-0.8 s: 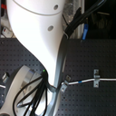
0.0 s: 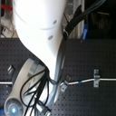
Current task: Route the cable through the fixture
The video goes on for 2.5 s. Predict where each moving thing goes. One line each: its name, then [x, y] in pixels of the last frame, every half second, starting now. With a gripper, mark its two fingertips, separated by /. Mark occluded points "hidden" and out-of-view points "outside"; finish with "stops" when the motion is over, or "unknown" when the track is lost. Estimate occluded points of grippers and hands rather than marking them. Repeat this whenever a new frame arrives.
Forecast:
robot gripper: [37, 91]/[39, 88] [35, 90]/[37, 87] [33, 90]/[35, 86] [30, 89]/[32, 85] [27, 87]/[29, 83] [29, 89]/[31, 85]

